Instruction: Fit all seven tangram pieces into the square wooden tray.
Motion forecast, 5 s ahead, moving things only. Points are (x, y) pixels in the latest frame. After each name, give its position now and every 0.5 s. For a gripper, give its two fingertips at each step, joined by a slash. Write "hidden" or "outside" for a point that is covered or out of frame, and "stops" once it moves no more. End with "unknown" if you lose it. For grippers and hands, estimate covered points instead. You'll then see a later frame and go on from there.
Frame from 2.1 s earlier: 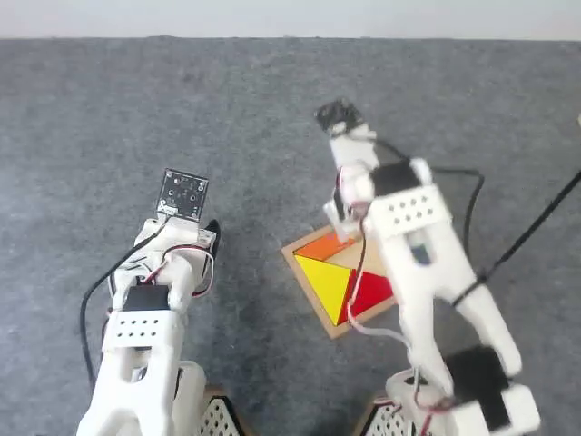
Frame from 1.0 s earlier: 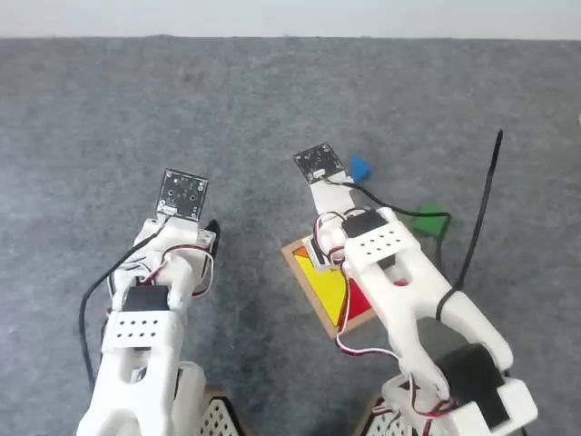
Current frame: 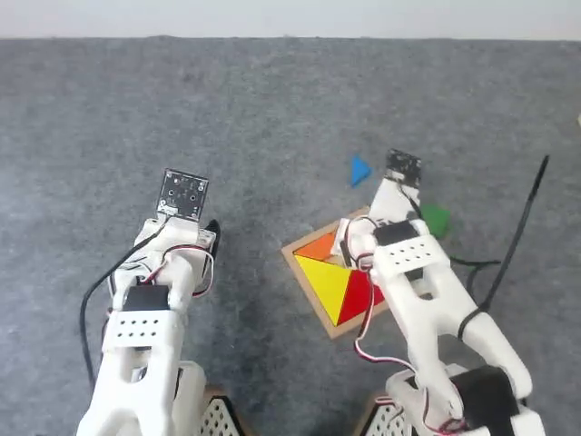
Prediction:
square wooden tray: (350, 271) (350, 271) (350, 271) (358, 268) (363, 267) stops
large yellow triangle: (327, 283) (327, 283) (327, 283) (335, 281) (340, 279) stops
large red triangle: (366, 292) (366, 292) (366, 292) (375, 288) (380, 286) stops
orange parallelogram: (324, 246) (324, 246) (324, 246) (332, 244) (337, 243) stops
small brown triangle: (344, 257) (344, 257) (344, 257) (353, 254) stops
right gripper: (350, 255)/(370, 260) (350, 251)/(369, 260) (350, 253)/(368, 264) (376, 255)/(395, 256) (392, 257)/(411, 249) (387, 258)/(405, 246) (377, 255)/(395, 243) (393, 252)/(412, 241) (409, 249)/(429, 239) (411, 236)/(436, 233) (412, 223)/(443, 227)

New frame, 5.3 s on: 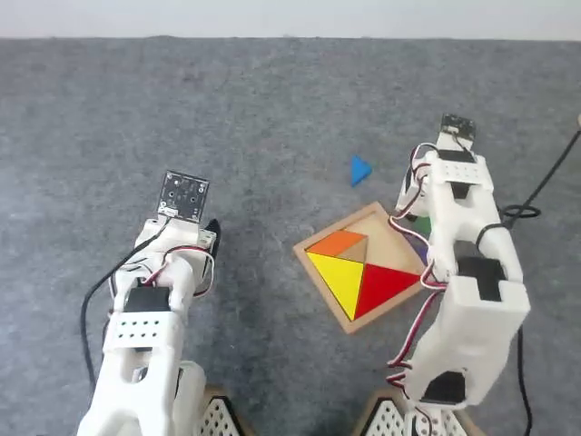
green square: (429, 223) (418, 226) (402, 232) (374, 248) (381, 251) stops
purple triangle: (430, 256) hidden hidden (440, 268) (440, 268) (440, 268) hidden hidden hidden (440, 268) hidden
right gripper: (413, 215)/(448, 223) (403, 221)/(436, 225) (388, 229)/(420, 230) (360, 246)/(392, 245) (366, 250)/(398, 249) (367, 252)/(399, 251) (383, 249)/(414, 249) (404, 247)/(432, 248) (424, 246)/(450, 247) (401, 217)/(426, 216) (353, 179)/(378, 174)

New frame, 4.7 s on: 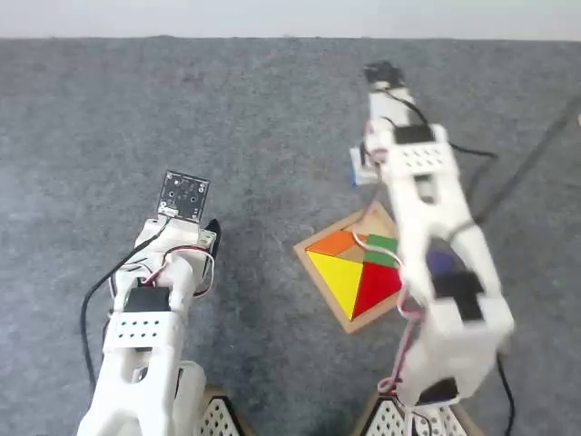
small blue triangle: (360, 170) (358, 172) (360, 179) (363, 185) (366, 192) (366, 192) (364, 193) (366, 193) (369, 193) (381, 194) (381, 194)
right gripper: (366, 188)/(390, 185) (345, 173)/(369, 167) (348, 179)/(370, 173) (370, 172)/(393, 168) (392, 165)/(416, 163) (371, 193)/(395, 191) (353, 193)/(378, 193) (358, 188)/(382, 189) (367, 184)/(390, 186) (415, 184)/(438, 190) (370, 194)/(395, 194)

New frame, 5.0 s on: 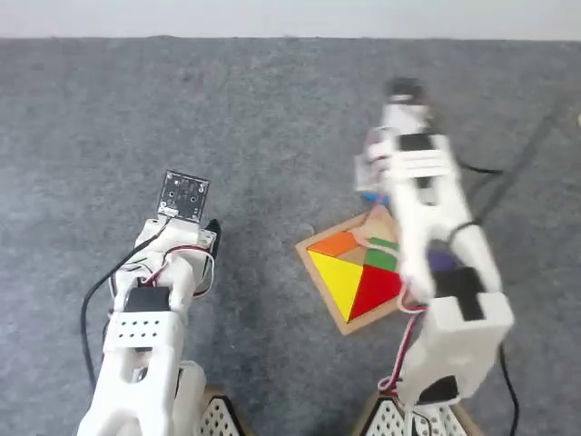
small blue triangle: (381, 194) (390, 191) (399, 188) (408, 184) hidden hidden hidden hidden (421, 251) (408, 267) (409, 270)
right gripper: (370, 194)/(395, 194) (380, 193)/(403, 189) (390, 191)/(411, 184) (399, 189)/(419, 179) (403, 194)/(419, 182) (408, 195)/(422, 181) (413, 206)/(428, 194) (418, 228)/(435, 217) (412, 250)/(431, 243) (399, 264)/(418, 260) (398, 267)/(419, 263)

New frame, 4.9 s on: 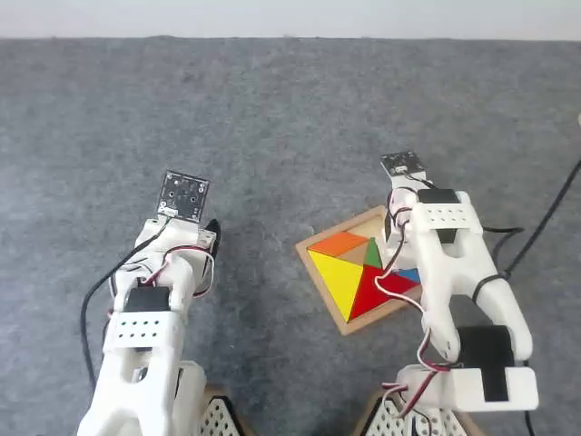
square wooden tray: (364, 269) (364, 269) (364, 269) (364, 269) (364, 269) (359, 270) (355, 270) (348, 272) (338, 275) stops
large yellow triangle: (339, 280) (339, 280) (339, 280) (339, 280) (339, 280) (334, 281) (330, 282) (323, 283) (312, 286) stops
large red triangle: (379, 290) (379, 290) (379, 290) (379, 290) (379, 290) (374, 291) (370, 292) (363, 294) (352, 297) stops
orange parallelogram: (338, 243) (338, 243) (338, 243) (338, 243) (338, 243) (333, 244) (329, 246) (322, 247) (312, 250) stops
small brown triangle: (356, 255) (356, 255) (356, 255) (356, 255) (356, 255) (351, 256) (347, 257) (340, 258) (330, 261) stops
green square: (382, 254) (382, 254) (382, 254) (382, 254) (382, 254) (378, 255) (373, 256) (366, 258) (356, 262) stops
small blue triangle: (409, 271) (409, 267) (409, 267) (408, 267) (406, 266) (401, 268) (397, 270) (390, 272) (379, 276) stops
purple triangle: hidden hidden hidden hidden (439, 272) (433, 270) (427, 268) (420, 268) (412, 270) (415, 268) (426, 263)
right gripper: (399, 268)/(418, 263) (397, 264)/(421, 260) (397, 264)/(421, 260) (408, 261)/(432, 258) (419, 269)/(443, 267) (413, 265)/(436, 262) (408, 261)/(430, 257) (400, 261)/(422, 255) (391, 265)/(412, 256) (394, 263)/(418, 254) (407, 258)/(435, 251)

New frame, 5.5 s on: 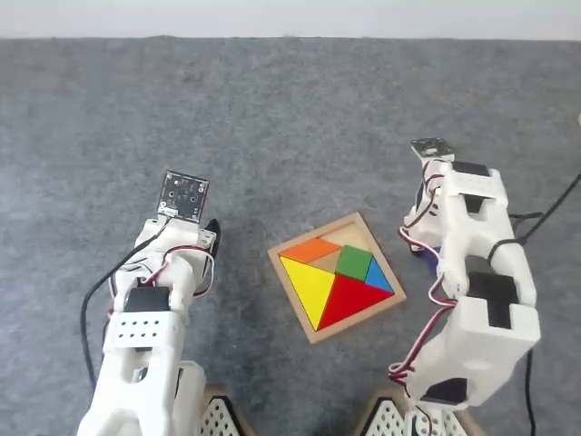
purple triangle: (437, 258) (439, 257) (439, 256) (423, 249) (373, 229) (340, 223) (343, 231) stops
right gripper: (420, 253)/(452, 248) (422, 254)/(452, 246) (423, 255)/(451, 244) (410, 248)/(434, 234) (359, 231)/(376, 212) (344, 234)/(348, 212) (347, 239)/(347, 217) (347, 239)/(347, 215) (347, 228)/(351, 204) (348, 219)/(354, 194) (348, 219)/(354, 194)

